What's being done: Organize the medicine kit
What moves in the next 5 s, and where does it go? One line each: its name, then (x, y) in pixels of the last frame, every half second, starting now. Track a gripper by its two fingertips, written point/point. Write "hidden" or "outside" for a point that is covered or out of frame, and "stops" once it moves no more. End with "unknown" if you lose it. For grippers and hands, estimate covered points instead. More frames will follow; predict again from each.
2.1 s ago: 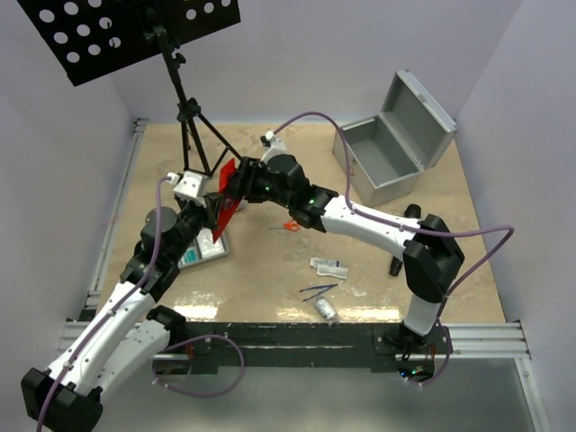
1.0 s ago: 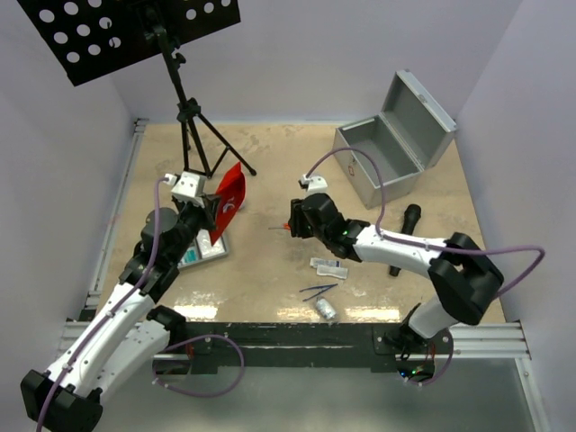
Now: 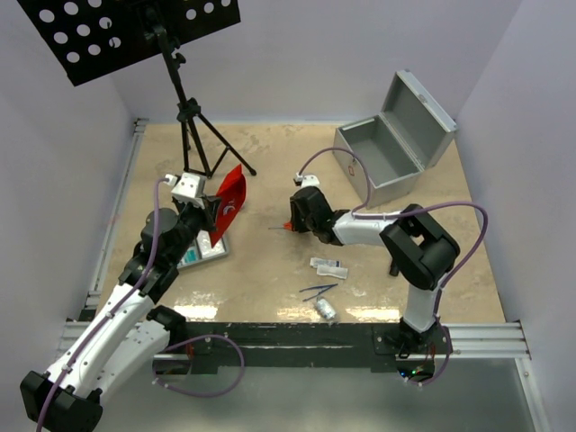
orange-handled scissors: (286, 226) (282, 233) (277, 237) (277, 237) (277, 237) (276, 237) (275, 237) (273, 238) (271, 239) (272, 235) (278, 223)
robot's right gripper: (292, 221)/(298, 219) (280, 237)/(288, 235) (279, 222)/(284, 220) (283, 233)/(291, 229) (281, 242)/(288, 238) (280, 240)/(286, 237) (282, 237)/(285, 236) (277, 236)/(283, 232) (281, 239)/(286, 235) (281, 237)/(282, 236) (285, 223)/(285, 223)

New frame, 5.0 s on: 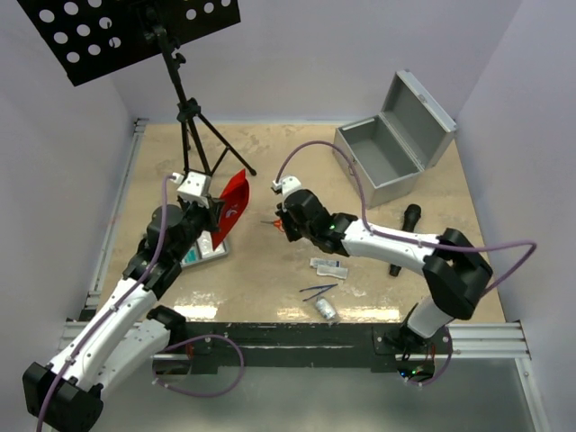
red mesh pouch: (231, 207) (236, 210) (245, 217) (253, 223) (257, 226) (259, 230) (262, 230) (251, 221) (244, 218) stops
orange-handled scissors: (277, 224) (283, 212) (277, 214) (272, 218) (269, 225) (267, 231) (266, 233) (254, 223) (246, 219) stops
robot's left gripper: (223, 199)/(223, 199) (229, 201)/(229, 201) (245, 206)/(245, 206) (252, 215)/(252, 215) (253, 217)/(253, 217) (259, 223)/(259, 223) (259, 222)/(259, 222) (247, 212)/(247, 212) (238, 210)/(238, 210) stops
robot's right gripper: (285, 224)/(285, 224) (293, 214)/(294, 214) (289, 213)/(289, 213) (282, 217)/(282, 217) (280, 226)/(280, 226) (279, 228)/(279, 228) (280, 219)/(289, 211) (301, 205)/(314, 199) (301, 253)/(321, 245) (288, 296)/(312, 283) (305, 308)/(331, 298)

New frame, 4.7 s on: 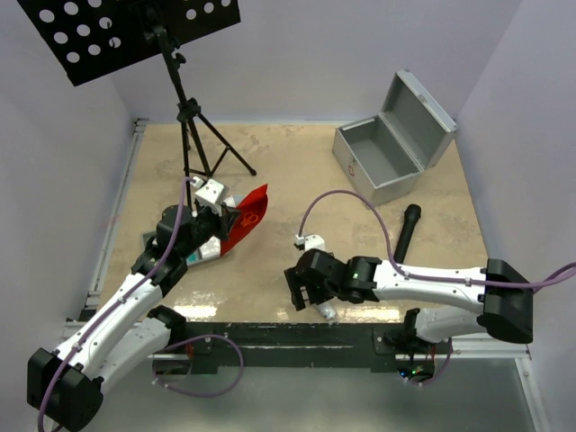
red mesh pouch: (245, 219) (246, 219) (246, 220) (247, 220) (251, 218) (253, 213) (256, 207) (258, 204) stops
wrapped white bandage roll: (326, 309) (326, 309) (324, 308) hidden (292, 234) (284, 223) (275, 211) (268, 199) (267, 194) (262, 200) (258, 202)
robot's left gripper: (239, 210)/(239, 210) (240, 210)/(240, 210) (241, 211)/(241, 211) (241, 211)/(241, 211) (244, 210)/(244, 210) (248, 205)/(248, 205) (247, 200)/(247, 200) (247, 196)/(247, 196) stops
robot's right gripper: (294, 300)/(319, 289) (307, 314)/(332, 304) (312, 311)/(326, 306) (309, 302)/(318, 299) (282, 241)/(289, 240) (276, 207)/(282, 207) (262, 204)/(266, 205) (270, 195)/(273, 198) (267, 189)/(270, 192) (256, 183)/(268, 189) (259, 186)/(275, 190)

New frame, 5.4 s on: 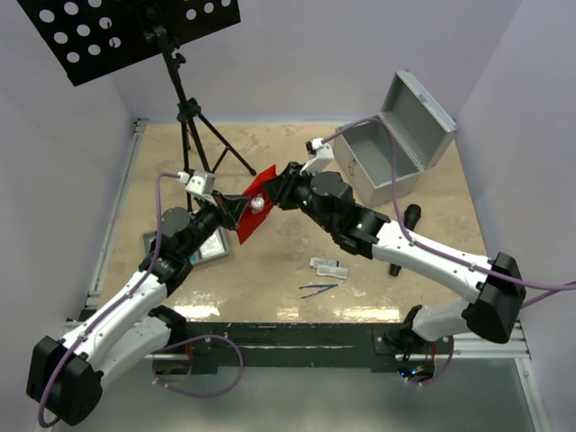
red mesh pouch: (256, 203) (254, 200) (252, 191) (253, 196) (255, 201) (252, 203) (251, 204) (249, 206) (249, 209) (249, 212) (251, 215)
robot's right gripper: (262, 183)/(267, 183) (247, 210)/(250, 209) (255, 204)/(258, 203) (253, 190)/(256, 189) (252, 196)/(256, 195) (249, 206)/(253, 205) (263, 191)/(268, 190) (264, 185)/(282, 182) (290, 225)/(309, 223) (307, 264)/(327, 261) (318, 280)/(339, 280)

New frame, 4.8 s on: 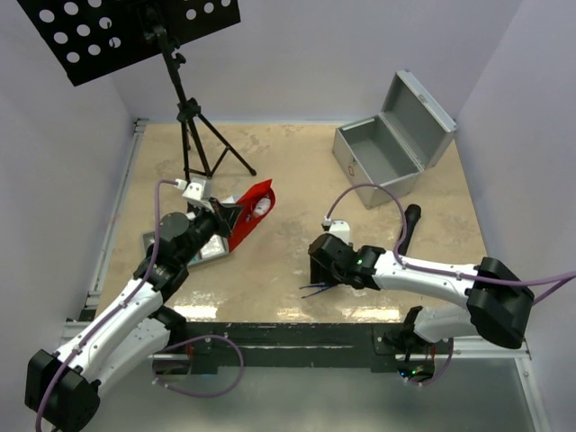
plain white sachet: hidden hidden hidden hidden hidden (310, 256) (309, 256) (306, 257) (305, 256) (302, 254) (309, 241)
blue-and-white printed sachet: hidden (325, 263) (318, 257) hidden hidden (303, 250) (302, 250) (301, 250) (301, 249) (301, 248) (310, 247)
robot's right gripper: (313, 274)/(333, 273) (316, 272)/(339, 274) (309, 266)/(331, 268) (294, 249)/(316, 248) (297, 250)/(323, 247) (303, 261)/(327, 261) (310, 248)/(326, 250) (313, 252)/(319, 252) (308, 257)/(320, 258) (312, 257)/(315, 257) (314, 246)/(314, 246)

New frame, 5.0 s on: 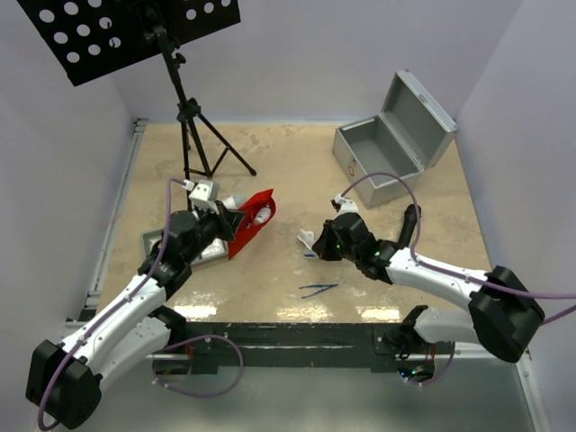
red mesh pouch: (251, 222) (260, 227) (267, 231) (271, 235) (271, 233) (269, 229) (253, 224) (245, 222) (240, 220) (240, 222) (246, 225)
wrapped white bandage roll: (262, 216) (272, 222) (280, 227) hidden hidden (286, 224) (266, 216) (258, 212) (252, 210) (252, 211) (259, 215)
plain white sachet: (310, 241) (294, 233) (282, 228) (282, 236) (279, 235) (276, 231) (260, 223) (251, 220) (246, 218) (247, 219) (252, 222)
blue-and-white printed sachet: (310, 247) (309, 246) (309, 245) (309, 245) (309, 245) (309, 245) (309, 245) (309, 245) (309, 245) (309, 245) (302, 234)
robot's left gripper: (243, 212)/(243, 212) (250, 217)/(250, 217) (263, 222)/(263, 222) (267, 225)/(267, 225) (272, 229)/(272, 229) (267, 221)/(267, 221) (241, 211)/(241, 211) (233, 209)/(233, 209) (233, 211)/(233, 211) (233, 211)/(233, 211) (238, 213)/(238, 213)
robot's right gripper: (314, 247)/(314, 247) (302, 228)/(302, 228) (297, 232)/(297, 232) (298, 236)/(298, 236) (292, 245)/(298, 239) (296, 223)/(310, 215) (307, 241)/(324, 238) (303, 241)/(320, 239) (302, 241)/(315, 239) (303, 241)/(308, 240) (301, 230)/(304, 230)

